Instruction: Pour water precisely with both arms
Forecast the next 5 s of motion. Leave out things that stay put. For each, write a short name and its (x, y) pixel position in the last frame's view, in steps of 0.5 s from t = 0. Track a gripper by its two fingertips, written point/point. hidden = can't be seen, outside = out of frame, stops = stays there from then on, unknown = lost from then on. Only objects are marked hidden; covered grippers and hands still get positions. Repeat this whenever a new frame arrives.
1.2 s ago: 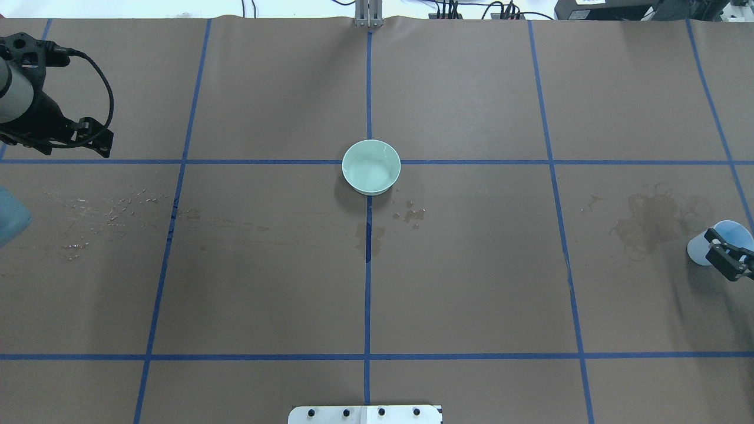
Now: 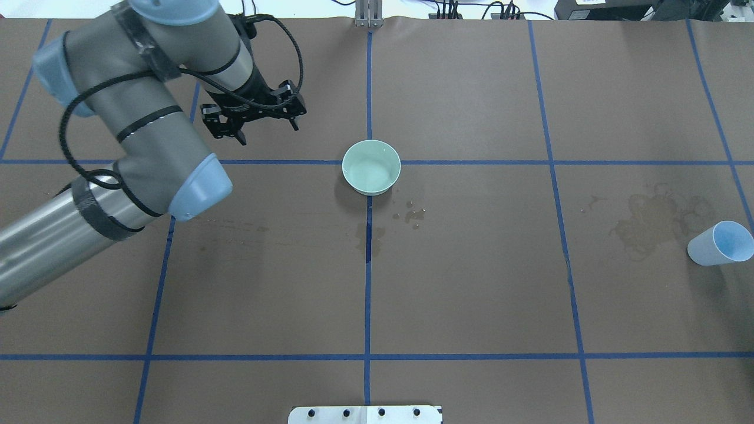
pale green bowl: (371, 167) (371, 167) (371, 167) (371, 167) (362, 164) (311, 145) (234, 137) (110, 155) (71, 169) (62, 170) (58, 181)
robot's left gripper: (242, 139)/(290, 126) (298, 152)/(340, 137) (319, 174)/(360, 162) (329, 179)/(363, 169) (343, 176)/(351, 174) (339, 149)/(340, 149) (211, 143)/(212, 143) (67, 159)/(67, 159) (28, 178)/(29, 178) (38, 174)/(39, 174) (23, 199)/(24, 199)

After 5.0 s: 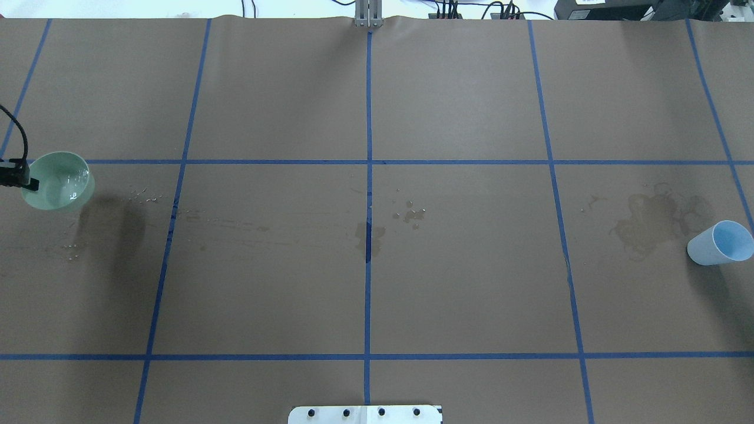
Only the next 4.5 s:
pale green bowl: (58, 181) (27, 215) (6, 238) stops
robot's left gripper: (20, 203)/(21, 203) outside outside outside outside outside outside outside outside outside

